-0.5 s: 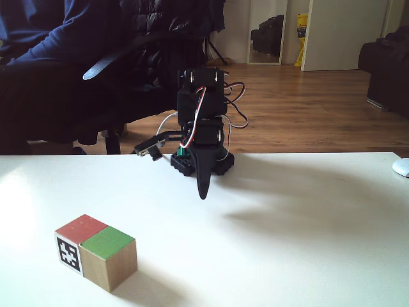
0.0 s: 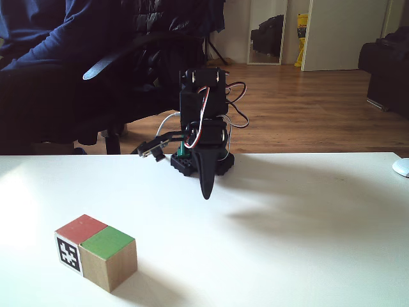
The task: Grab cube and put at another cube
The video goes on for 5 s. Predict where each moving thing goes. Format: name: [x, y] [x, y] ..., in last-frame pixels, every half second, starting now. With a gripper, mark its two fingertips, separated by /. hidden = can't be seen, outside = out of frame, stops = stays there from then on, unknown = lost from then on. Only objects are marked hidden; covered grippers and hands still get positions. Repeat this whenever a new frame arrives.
green-topped wooden cube: [109, 257] [109, 257] [109, 257] [109, 257] [109, 257] [108, 257] [104, 258] [92, 258] [98, 237] [92, 204] [73, 188]
red-topped cube with markers: [82, 244] [82, 244] [82, 244] [82, 244] [82, 244] [82, 244] [80, 244] [75, 243] stops
gripper: [207, 199]/[207, 199] [202, 186]/[202, 182] [178, 174]/[157, 169] [160, 212]/[123, 232] [132, 233]/[86, 259] [134, 245]/[91, 277] [126, 251]/[95, 275] [107, 254]/[77, 275] [106, 243]/[76, 261] [118, 198]/[88, 209] [88, 189]/[57, 199]

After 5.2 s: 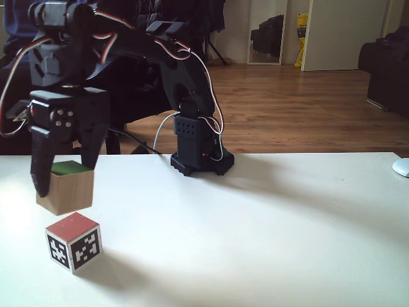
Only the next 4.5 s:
green-topped wooden cube: [65, 187] [67, 193] [69, 199] [71, 204] [71, 206] stops
gripper: [82, 187]/[50, 197] [81, 188]/[50, 198] [84, 201]/[53, 214] [88, 202]/[56, 216] [87, 201]/[45, 218] [99, 175]/[53, 190] [161, 69]/[138, 23] [188, 118]/[188, 116] [200, 197]/[200, 197] [199, 197]/[199, 197]

